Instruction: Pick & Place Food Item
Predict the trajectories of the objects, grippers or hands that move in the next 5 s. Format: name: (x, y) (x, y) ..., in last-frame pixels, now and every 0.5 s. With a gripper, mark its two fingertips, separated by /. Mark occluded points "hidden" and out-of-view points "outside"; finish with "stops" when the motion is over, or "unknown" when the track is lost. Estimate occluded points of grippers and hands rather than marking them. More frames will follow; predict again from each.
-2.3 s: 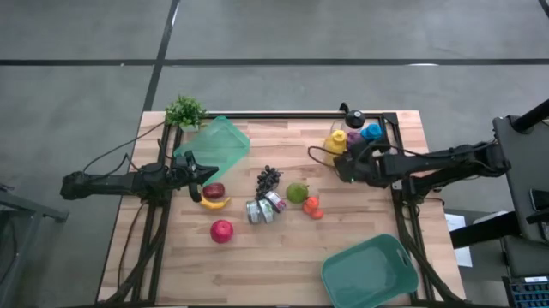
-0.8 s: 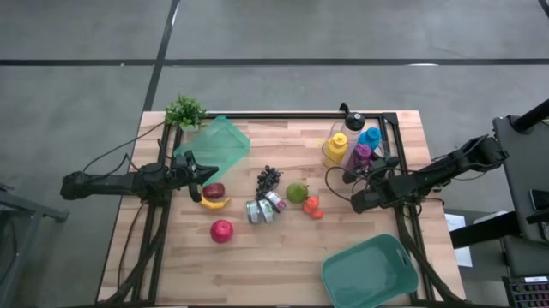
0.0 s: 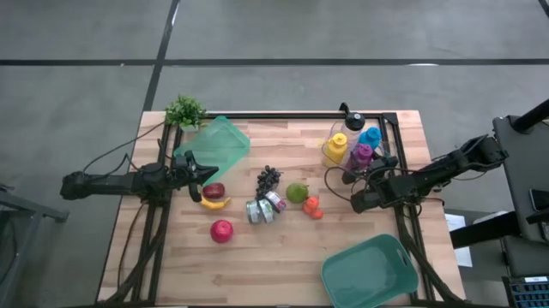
robot's right gripper: (351, 152)/(367, 147) (349, 150)/(367, 145) (354, 147)/(372, 141) (360, 140)/(378, 134) (343, 154)/(354, 139) (321, 179)/(327, 160) (301, 207)/(311, 191) (312, 213)/(326, 200) (307, 213)/(318, 198) (307, 211)/(317, 198) (307, 208)/(315, 200)

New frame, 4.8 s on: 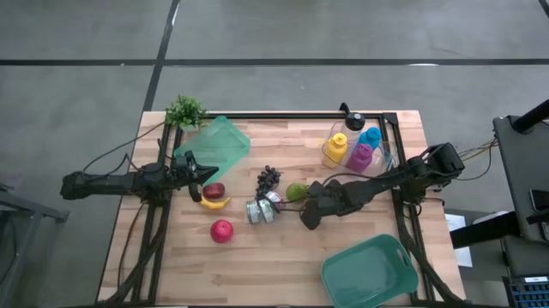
orange-red fruit cluster: (312, 208) (311, 208) (312, 207) (323, 212) (351, 232) (372, 255) (375, 265) (370, 264) stops
robot's right gripper: (305, 209)/(315, 198) (308, 207)/(314, 201) (308, 208)/(314, 202) (319, 212)/(323, 207) (354, 237)/(351, 229) (378, 262)/(375, 252) (375, 268)/(374, 258) (374, 272)/(374, 256) (374, 273)/(375, 252) (360, 251)/(363, 229) (330, 219)/(340, 199)

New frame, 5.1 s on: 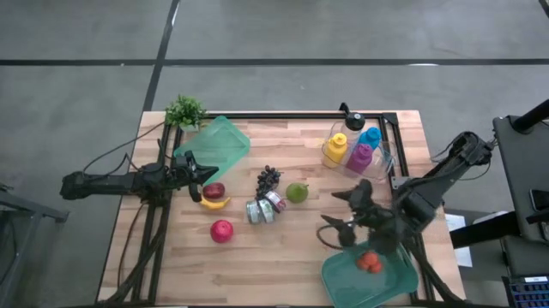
round green fruit: (297, 192) (297, 192) (297, 192) (297, 192) (297, 192) (296, 192) (295, 191) (295, 191) (295, 190) (302, 194) (318, 205)
robot's right gripper: (322, 216)/(332, 195) (300, 194)/(315, 181) (293, 186)/(311, 180) (294, 185)/(312, 182) (292, 187)/(310, 186) (291, 190)/(308, 188) (289, 192)/(306, 190) (291, 192)/(305, 190) (291, 192)/(305, 190) (290, 189)/(305, 186) (296, 185)/(308, 177)

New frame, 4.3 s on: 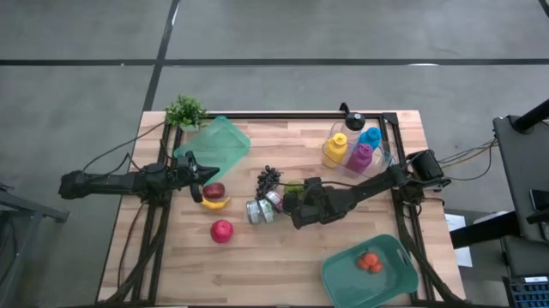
round green fruit: (295, 190) (311, 201) (328, 212) (344, 222) (368, 252) (362, 260) (357, 266) (354, 267) stops
robot's right gripper: (291, 191)/(305, 189) (292, 185)/(306, 179) (312, 193)/(320, 180) (348, 228)/(348, 210) (369, 256)/(371, 239) (363, 265)/(369, 249) (356, 271)/(364, 256) (355, 272)/(365, 255) (357, 272)/(366, 252) (356, 246)/(361, 225) (335, 227)/(340, 203)

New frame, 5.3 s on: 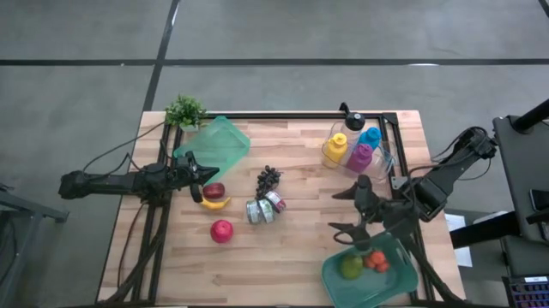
robot's right gripper: (329, 224)/(332, 199) (326, 223)/(325, 195) (325, 214)/(323, 186) (298, 201)/(301, 178) (268, 177)/(276, 159) (267, 177)/(276, 161) (267, 179)/(277, 164) stops

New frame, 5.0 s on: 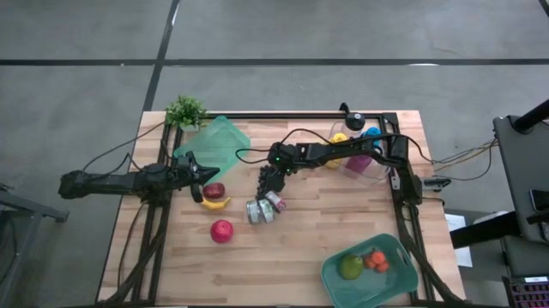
black grape bunch: (268, 181) (268, 180) (267, 177) (266, 170) (265, 164) (269, 163) (305, 191) (341, 219) (367, 246) (369, 261) (369, 263)
robot's right gripper: (270, 176)/(275, 166) (270, 173)/(274, 167) (270, 170)/(272, 166) (268, 164)/(270, 161) (266, 159)/(268, 156) (269, 159)/(271, 154) (293, 175)/(293, 170) (341, 215)/(340, 210) (371, 243)/(370, 238) (374, 260)/(373, 255) (374, 260)/(374, 255)

